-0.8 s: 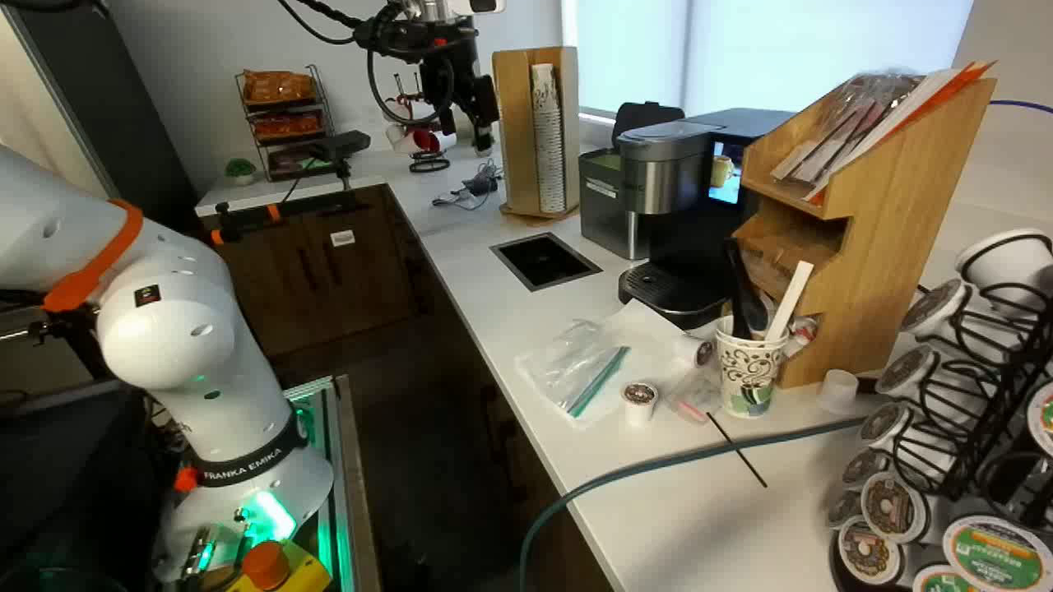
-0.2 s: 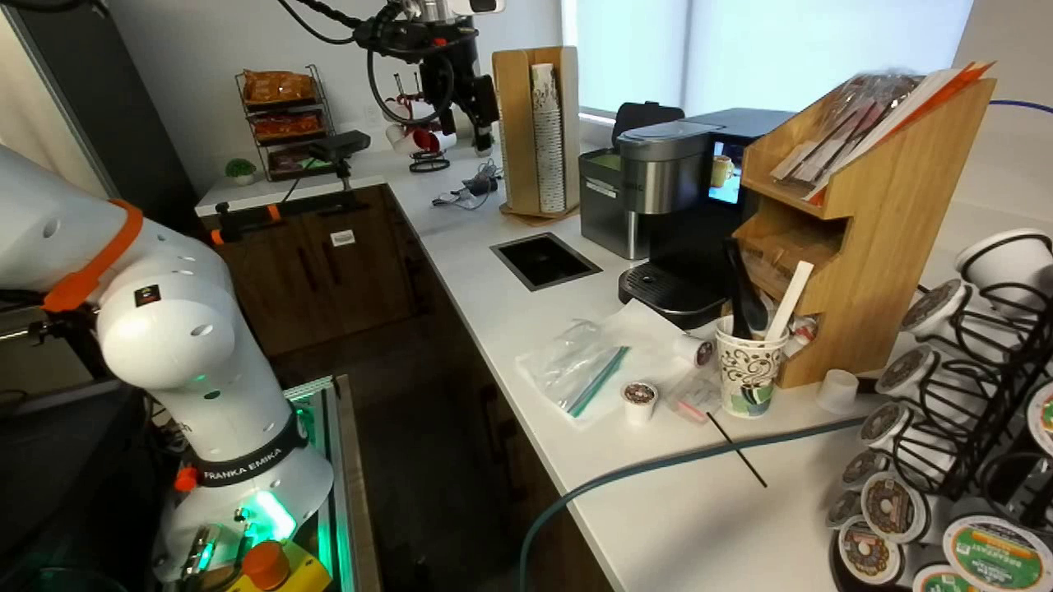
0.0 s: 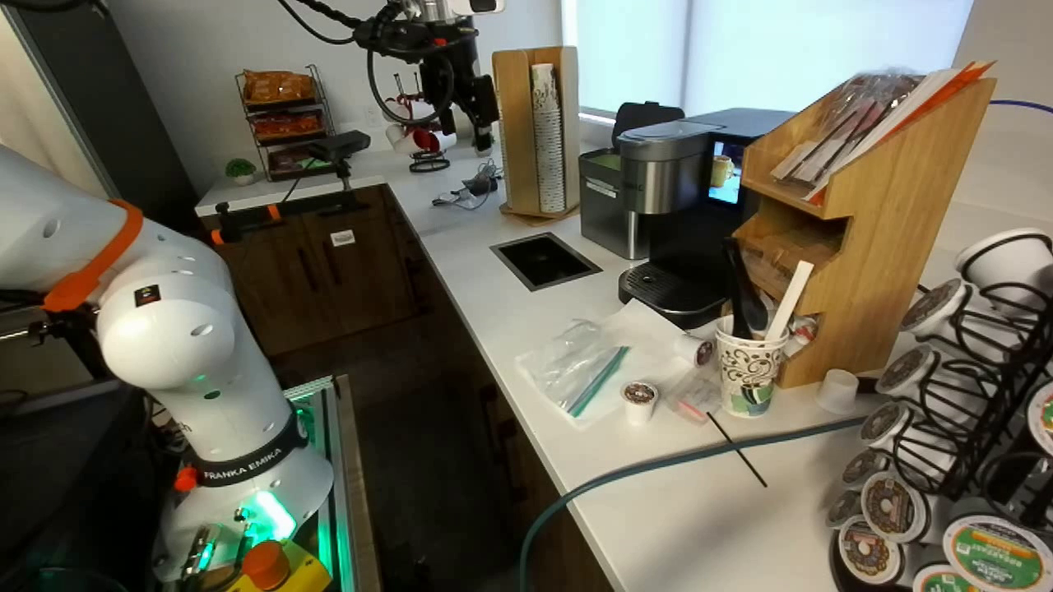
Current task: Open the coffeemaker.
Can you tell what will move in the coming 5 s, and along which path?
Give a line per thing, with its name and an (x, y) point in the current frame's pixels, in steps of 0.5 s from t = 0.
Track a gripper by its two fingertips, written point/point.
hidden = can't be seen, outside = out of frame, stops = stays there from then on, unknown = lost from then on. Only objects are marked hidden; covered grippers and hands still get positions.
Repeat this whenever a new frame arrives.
silver and black coffeemaker lid: (671, 137) (671, 137) (671, 137) (671, 137) (671, 137) (671, 137) (671, 137) (671, 137) (671, 133) (682, 113) (696, 94)
gripper: (485, 150)/(452, 137) (523, 143)/(499, 125) (553, 146)/(538, 122) (567, 150)/(567, 117) (590, 157)/(600, 118) (604, 156)/(619, 111) (618, 164)/(633, 115) (624, 157)/(637, 107) (623, 143)/(634, 92) (641, 73)/(637, 18) (643, 66)/(636, 16)

